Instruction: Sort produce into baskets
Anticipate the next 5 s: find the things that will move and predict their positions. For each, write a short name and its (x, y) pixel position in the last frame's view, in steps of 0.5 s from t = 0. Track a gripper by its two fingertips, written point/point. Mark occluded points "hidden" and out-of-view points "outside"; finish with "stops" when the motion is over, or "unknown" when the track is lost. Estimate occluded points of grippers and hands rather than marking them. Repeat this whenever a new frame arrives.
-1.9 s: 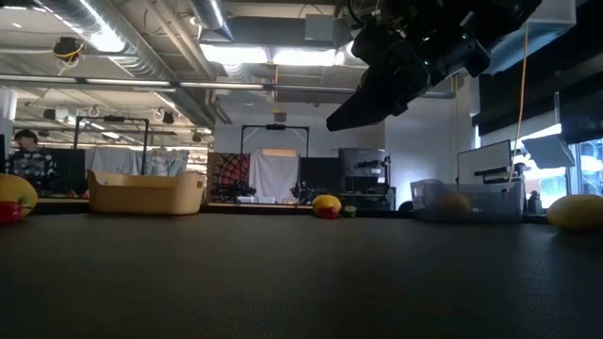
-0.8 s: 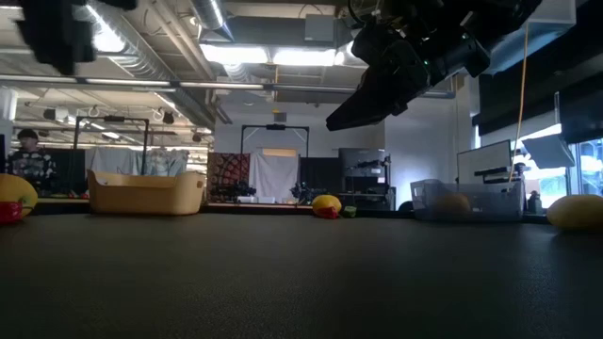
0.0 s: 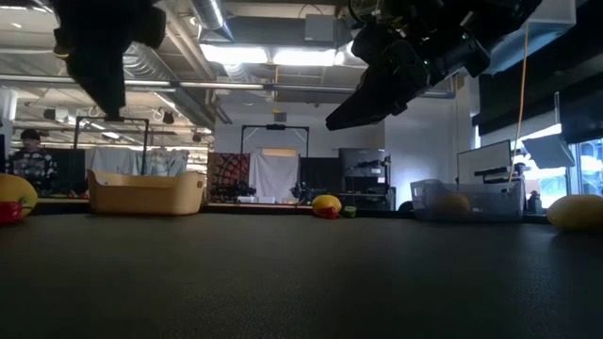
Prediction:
left gripper: (114, 119)/(119, 116) (92, 125)/(103, 121) (90, 144)/(100, 140) (88, 162)/(98, 158) (100, 166)/(113, 162) (108, 164)/(123, 160) (109, 163)/(124, 160) (110, 163)/(126, 159) (118, 161)/(134, 157) (123, 160)/(139, 155) (123, 160)/(139, 155)
right gripper: (326, 121)/(330, 130) (327, 121)/(331, 131) (332, 134)/(335, 143) (336, 147)/(339, 154) (339, 147)/(342, 152) (337, 139)/(351, 142) (328, 144)/(349, 147) (313, 158)/(336, 159) (314, 184)/(340, 186) (317, 202)/(344, 203) (319, 204)/(346, 206)

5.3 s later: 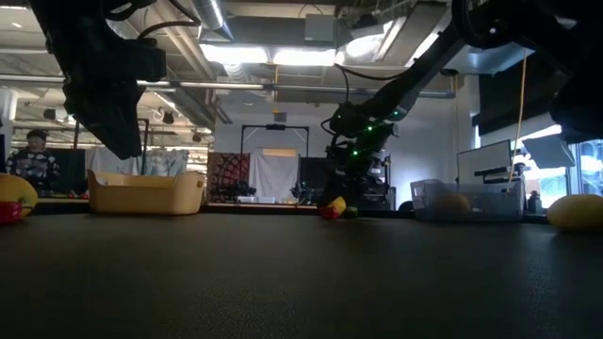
yellow lemon: (333, 205) (356, 178) (380, 151) (404, 123) (419, 151) (434, 179) (439, 194) (437, 200) (434, 206) stops
left gripper: (123, 160)/(139, 155) (124, 160)/(140, 155) (124, 160)/(140, 155) (124, 160)/(140, 155) (127, 159)/(143, 155) (129, 159)/(145, 154) (128, 150)/(146, 147) (126, 137)/(145, 135) (123, 123)/(144, 123) (122, 128)/(143, 129) (121, 134)/(142, 135)
right gripper: (319, 204)/(346, 206) (343, 180)/(367, 177) (367, 155)/(389, 148) (390, 130)/(411, 119) (406, 156)/(427, 148) (422, 183)/(443, 177) (420, 172)/(440, 173) (406, 138)/(425, 146) (392, 104)/(410, 120) (377, 95)/(392, 111) (361, 86)/(375, 102)

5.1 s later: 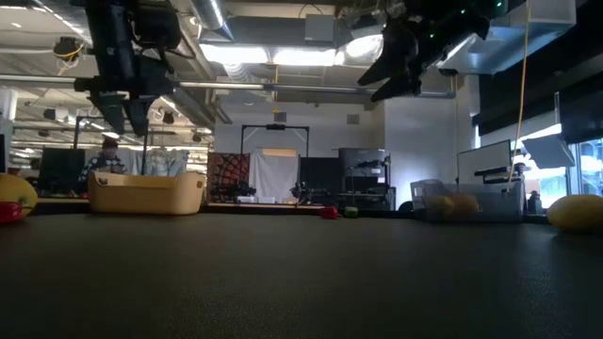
small green vegetable: (351, 212) (351, 212) (351, 212) (351, 212) (351, 212) (351, 212) (351, 212) (341, 196) (306, 153) (269, 116) (253, 99)
left gripper: (121, 135)/(142, 137) (166, 121)/(185, 118) (207, 111)/(223, 105) (226, 117)/(240, 111) (230, 117)/(246, 110) (231, 116)/(246, 109) (231, 115)/(247, 109) (233, 113)/(248, 106) (240, 105)/(253, 97) (247, 95)/(257, 87) (248, 90)/(254, 85)
right gripper: (358, 84)/(371, 101) (351, 141)/(366, 150) (346, 186)/(362, 189) (346, 184)/(363, 189) (346, 189)/(363, 192) (345, 199)/(360, 203) (345, 210)/(357, 213) (335, 198)/(345, 202) (299, 155)/(308, 160) (262, 120)/(271, 127) (250, 103)/(255, 111)

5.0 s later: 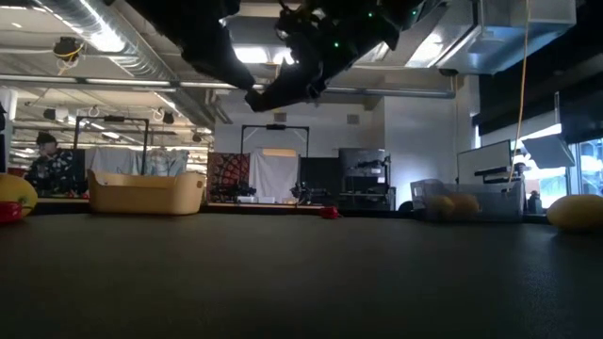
small green vegetable: (253, 99) (253, 98) (253, 98) (252, 99) (242, 106) (221, 119) (200, 132) (181, 145) (161, 158) (151, 180) hidden
left gripper: (248, 90)/(254, 85) (244, 94)/(249, 90) (247, 93)/(252, 90) (247, 92)/(252, 88) (239, 97)/(243, 93) (218, 110)/(223, 107) (198, 123)/(203, 121) (179, 137)/(184, 135) (161, 151)/(166, 149) (153, 174)/(158, 172) (152, 182)/(156, 182)
right gripper: (250, 103)/(255, 111) (249, 103)/(254, 111) (249, 103)/(254, 111) (253, 100)/(261, 108) (277, 117)/(288, 124) (323, 166)/(331, 172) (369, 216)/(375, 221) (372, 223)/(377, 228) (363, 220)/(369, 225) (360, 218)/(365, 222) (358, 216)/(362, 220)

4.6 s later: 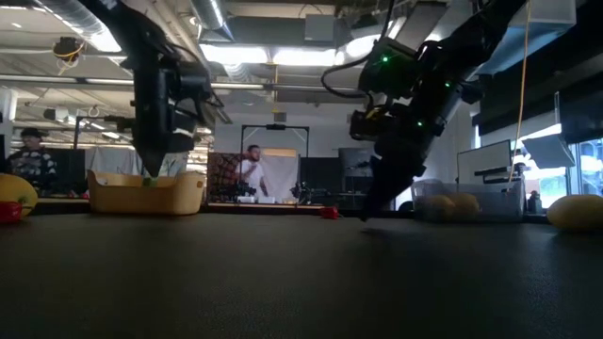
left gripper: (152, 179)/(156, 177) (152, 183)/(156, 184) (184, 160)/(190, 159) (216, 138)/(224, 135) (243, 126)/(253, 121) (252, 151)/(262, 147) (260, 165)/(270, 160) (262, 163)/(273, 159) (264, 162)/(275, 158) stops
right gripper: (360, 218)/(365, 221) (358, 216)/(362, 219) (356, 214)/(359, 218) (353, 212)/(357, 216) (352, 207)/(356, 211) (351, 191)/(356, 195) (345, 194)/(350, 198) (341, 203)/(346, 207) (337, 211)/(342, 216) (335, 211)/(340, 216) (335, 205)/(339, 209)

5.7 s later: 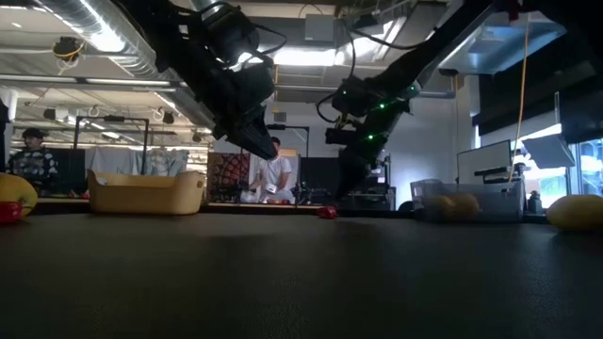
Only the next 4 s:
small red pepper: (327, 212) (326, 212) (324, 212) (321, 212) (320, 212) (321, 212) (322, 212) (322, 206) (319, 177)
right gripper: (334, 197)/(338, 201) (334, 215)/(337, 218) (330, 214)/(334, 218) (325, 206)/(330, 210) (319, 194)/(324, 198) (316, 197)/(322, 200) (315, 204)/(322, 207) (315, 204)/(324, 207) (314, 173)/(322, 176)

